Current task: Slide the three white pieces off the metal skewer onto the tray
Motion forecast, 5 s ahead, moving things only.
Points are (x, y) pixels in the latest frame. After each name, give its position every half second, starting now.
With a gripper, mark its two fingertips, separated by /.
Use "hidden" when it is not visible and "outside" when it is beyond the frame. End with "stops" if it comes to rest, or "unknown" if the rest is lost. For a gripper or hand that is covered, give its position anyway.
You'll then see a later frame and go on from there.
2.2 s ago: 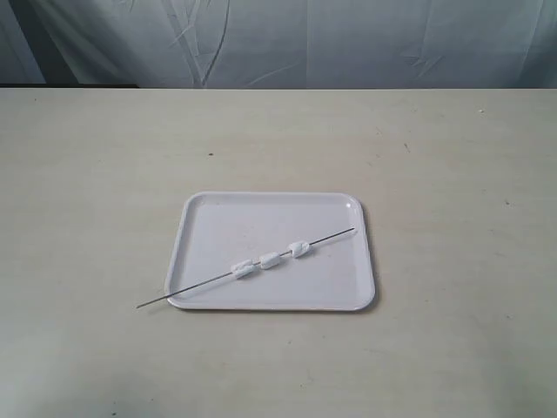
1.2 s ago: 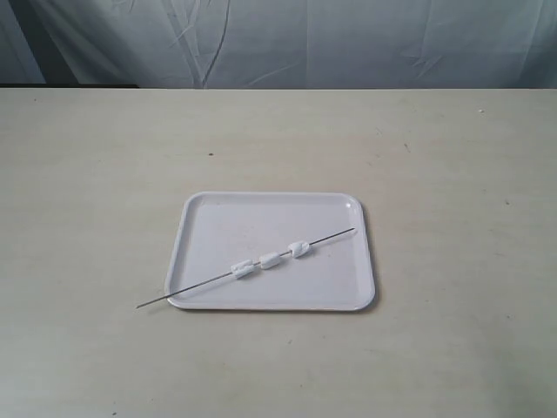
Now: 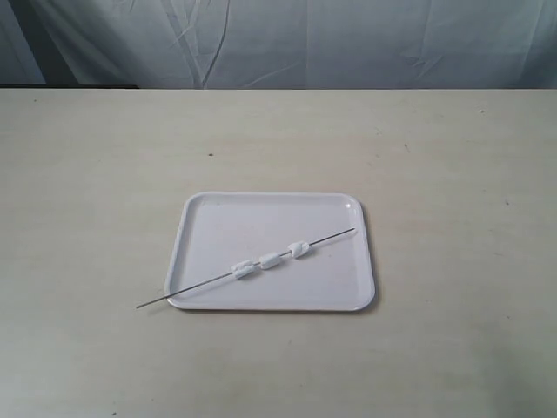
metal skewer: (246, 267) (246, 267) (246, 267) (246, 267) (246, 267) (246, 267) (246, 267) (246, 267) (246, 268) (234, 273) (222, 248)
white piece: (299, 249) (299, 249) (299, 249) (299, 249) (299, 249) (299, 249) (299, 249) (299, 249) (299, 250) (290, 247) (268, 196)
white piece: (270, 260) (270, 260) (270, 260) (270, 260) (270, 260) (270, 260) (270, 260) (270, 260) (269, 261) (261, 261) (247, 220)
white piece: (243, 269) (243, 269) (243, 269) (243, 269) (243, 269) (243, 269) (243, 269) (243, 269) (242, 270) (236, 273) (228, 239)
robot's left gripper: outside (61, 159)/(87, 159) outside outside (120, 269)/(121, 269) (145, 230)/(163, 240) (183, 262)/(200, 275) (197, 278)/(211, 295) (206, 288)/(219, 306) (202, 305)/(203, 306) (206, 259)/(207, 259)
robot's right gripper: outside outside outside outside outside (517, 105)/(518, 105) (423, 216)/(446, 213) (382, 221)/(410, 216) (382, 220)/(409, 216) (383, 215)/(411, 211) (348, 144)/(367, 153)

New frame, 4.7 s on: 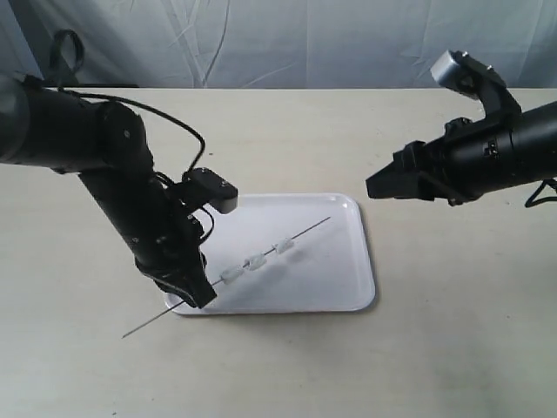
metal skewer: (227, 276) (218, 229) (221, 252) (223, 276) (225, 294) (226, 294) (226, 293) (226, 291) (214, 337) (209, 374) (215, 344)
white piece: (284, 246) (258, 163) (255, 182) (253, 201) (250, 217) (250, 219) (249, 222) (247, 223) (248, 214) (266, 207) hidden
white piece: (256, 261) (241, 192) (240, 215) (239, 238) (238, 256) (238, 256) (238, 255) (237, 254) (230, 282) (218, 345) (222, 314)
white piece: (231, 274) (225, 215) (226, 241) (227, 267) (228, 287) (228, 287) (227, 287) (227, 287) (219, 318) (204, 386) (211, 352)
robot's left gripper: (202, 307)/(203, 308) (214, 264)/(215, 264) (222, 302)/(223, 301) (236, 307)/(237, 306) (228, 342)/(229, 341) (229, 342)/(229, 341) (229, 342)/(229, 341) (229, 342)/(229, 341) (223, 370)/(224, 369) outside (223, 346)/(223, 345)
robot's right gripper: (368, 191)/(394, 192) (337, 146)/(352, 161) (282, 225)/(298, 236) (243, 204)/(271, 217) (235, 203)/(264, 216) (236, 211)/(254, 219) (227, 219)/(245, 226) (230, 219)/(243, 225) (233, 215)/(244, 219) (257, 194)/(268, 196) (227, 216)/(256, 226)

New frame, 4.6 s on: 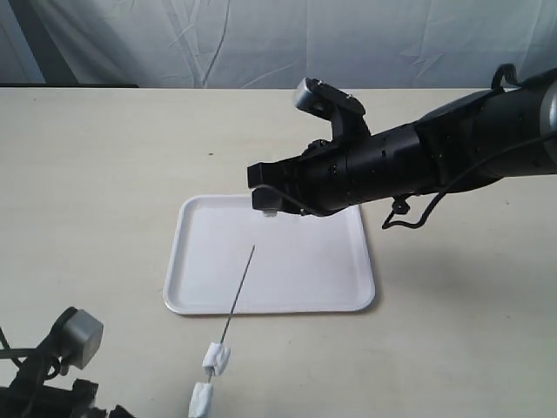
metal skewer: (208, 381) (216, 334) (225, 288) (228, 270) (227, 274) (224, 292) (220, 310) (217, 322) (226, 287) (228, 286) (220, 324)
white piece: (270, 206) hidden hidden hidden hidden hidden hidden (208, 293) stops
white piece: (216, 359) (224, 303) (232, 246) (235, 224) (235, 225) (236, 229) (238, 232) (237, 239) (239, 231) (241, 233) (244, 230)
white piece: (201, 401) (213, 340) (225, 280) (230, 256) (229, 258) (226, 275) (224, 291) (221, 301) (227, 282) (229, 279) (218, 328)
robot's left gripper: outside (227, 322)/(228, 321) (233, 305)/(234, 304) (237, 305)/(237, 304) (237, 305)/(237, 304) (233, 328)/(234, 327) (218, 391)/(218, 390) (225, 355)/(226, 354) (231, 335)/(232, 334) (232, 331)/(233, 330) (216, 400)/(216, 399)
robot's right gripper: (253, 202)/(271, 204) (222, 216)/(250, 227) (217, 221)/(237, 230) (216, 222)/(235, 231) (216, 223)/(235, 232) (225, 220)/(241, 226) (225, 217)/(251, 225) (217, 226)/(239, 234) (217, 231)/(238, 239) (222, 234)/(233, 238) (229, 236)/(239, 239)

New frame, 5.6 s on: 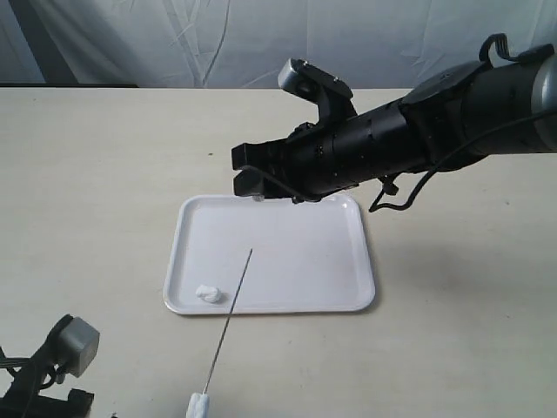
metal skewer: (207, 386) (213, 325) (223, 264) (225, 264) (226, 265) (227, 265) (225, 283) (222, 333) (219, 345) (218, 315) (221, 285)
white piece: (259, 191) (193, 278) (193, 275) hidden hidden hidden (193, 275) (193, 275) (193, 275) (193, 275) hidden
white piece: (198, 409) (211, 327) (225, 253) (226, 255) (227, 256) (229, 256) (234, 248) (261, 222) (286, 206) (289, 224) (283, 264)
robot's left gripper: outside (219, 360)/(220, 359) (231, 298)/(232, 297) (235, 297)/(236, 296) (235, 297)/(236, 296) (235, 297)/(236, 296) (234, 304)/(235, 303) (218, 397)/(219, 396) outside (223, 357)/(223, 356) (214, 297)/(215, 296)
robot's right gripper: (237, 189)/(263, 192) (223, 233)/(255, 239) (208, 244)/(240, 254) (207, 253)/(227, 258) (206, 255)/(226, 260) (208, 255)/(226, 259) (211, 250)/(227, 253) (237, 228)/(252, 230) (271, 172)/(285, 176) (273, 207)/(297, 211) (258, 190)/(281, 193)

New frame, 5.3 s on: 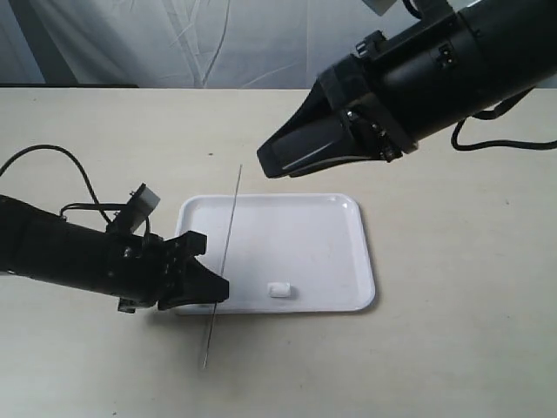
metal skewer: (223, 266) (260, 271) (297, 277) stops
white piece: (279, 290) (294, 289) (308, 288) stops
white tray: (270, 253) (275, 252) (281, 250) stops
robot's left gripper: (231, 295)/(232, 294) (258, 299)/(262, 296) (259, 199)/(259, 199) (83, 111)/(83, 111) outside outside outside outside outside outside outside
robot's right gripper: (260, 168)/(283, 169) (260, 160)/(284, 160) (278, 161)/(302, 157) (332, 138)/(355, 127) (441, 126)/(467, 113) (497, 190)/(522, 181) (506, 278)/(529, 265) outside outside outside outside

